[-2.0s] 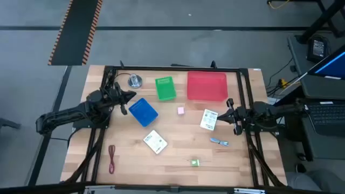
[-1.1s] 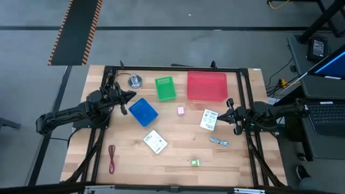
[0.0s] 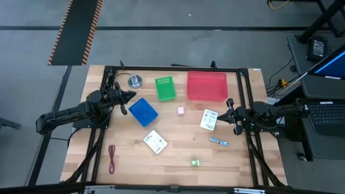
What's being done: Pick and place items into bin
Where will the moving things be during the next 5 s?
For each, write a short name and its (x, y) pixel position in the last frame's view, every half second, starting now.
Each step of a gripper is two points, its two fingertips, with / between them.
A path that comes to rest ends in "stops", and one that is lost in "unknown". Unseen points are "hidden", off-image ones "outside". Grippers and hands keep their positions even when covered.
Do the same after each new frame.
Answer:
robot's left gripper: (136, 93)/(137, 94) (136, 93)/(137, 94) (136, 93)/(137, 94) (136, 93)/(137, 94) (136, 93)/(137, 94) (136, 93)/(137, 94) (138, 101)/(138, 101) (138, 101)/(138, 101) (139, 98)/(139, 98) (143, 95)/(143, 95) (141, 95)/(141, 95)
robot's right gripper: (218, 118)/(218, 118) (218, 118)/(218, 118) (218, 118)/(218, 118) (218, 118)/(218, 118) (218, 118)/(218, 118) (218, 118)/(218, 118) (217, 115)/(217, 115) (217, 111)/(217, 111) (221, 102)/(221, 102) (219, 101)/(219, 101) (209, 104)/(209, 104)

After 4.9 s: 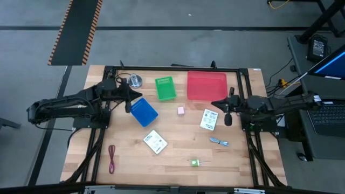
robot's left gripper: (142, 95)/(142, 95) (141, 95)/(141, 95) (134, 94)/(134, 94) (130, 91)/(133, 94) (129, 91)/(133, 95) (127, 93)/(131, 97) (124, 91)/(128, 95) (122, 95)/(126, 99) (124, 95)/(128, 99) (122, 98)/(126, 102) (124, 99)/(125, 99)
robot's right gripper: (211, 103)/(211, 103) (203, 106)/(203, 104) (201, 103)/(202, 100) (200, 105)/(201, 102) stops

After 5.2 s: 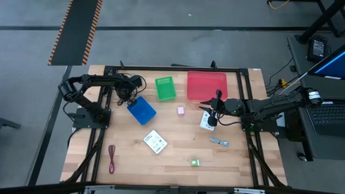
black coiled cable: (126, 98) (128, 97) (130, 91) (139, 88) (150, 86) (160, 87) (165, 87) (165, 89) stops
robot's left gripper: (125, 99)/(125, 99) (126, 99)/(126, 99) (129, 90)/(129, 90) (135, 88)/(135, 88) (147, 87)/(147, 87) (159, 84)/(159, 84) (163, 85)/(163, 85) (165, 85)/(165, 85) (165, 85)/(165, 85) (166, 84)/(164, 87) (166, 82)/(165, 84)

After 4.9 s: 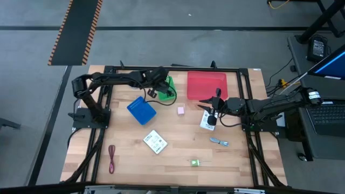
robot's left gripper: (166, 81)/(165, 84) (164, 90)/(163, 92) (154, 114)/(154, 114) (151, 129)/(151, 129) (150, 143)/(150, 143) (147, 144)/(147, 145) (145, 142)/(145, 142) stops
robot's right gripper: (198, 105)/(199, 102) (198, 105)/(199, 102) (197, 107)/(198, 104) (192, 120)/(192, 120) (185, 134)/(185, 134) (181, 140)/(180, 136) (180, 141)/(179, 136) (180, 141)/(179, 136) (180, 140)/(179, 135) (177, 142)/(176, 137) (177, 141)/(176, 137)

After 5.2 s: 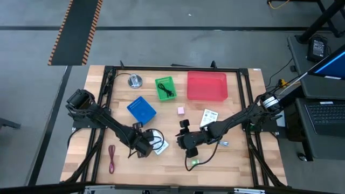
robot's right gripper: (177, 141)/(176, 137) (177, 141)/(176, 137) (177, 142)/(176, 137) (177, 142)/(176, 137) (177, 142)/(176, 137) (177, 142)/(176, 137) (177, 142)/(176, 137) (176, 146)/(174, 141) (170, 146)/(168, 143) (167, 147)/(165, 144) (164, 148)/(162, 144)

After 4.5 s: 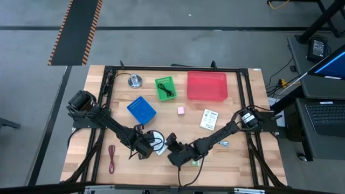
white packet: (157, 143) (157, 143) (157, 144) (161, 138) (175, 127) (191, 110) (206, 94) (212, 87) (212, 84) (216, 82) (216, 84)
robot's left gripper: (147, 142)/(147, 142) (147, 143)/(147, 143) (148, 145)/(148, 145) (150, 144)/(150, 144) (151, 138)/(151, 138) (152, 137)/(152, 137) (152, 137)/(152, 137) (152, 137)/(152, 137) (151, 136)/(151, 136) (151, 132)/(151, 132) (152, 131)/(152, 131)
robot's right gripper: (167, 147)/(165, 144) (164, 148)/(162, 144) (163, 146)/(163, 145) (166, 142)/(166, 142) (180, 132)/(180, 132) (200, 112)/(200, 112) (210, 98)/(210, 98) (214, 90)/(214, 90) (214, 84)/(214, 84) (216, 83)/(216, 83) (217, 84)/(217, 84)

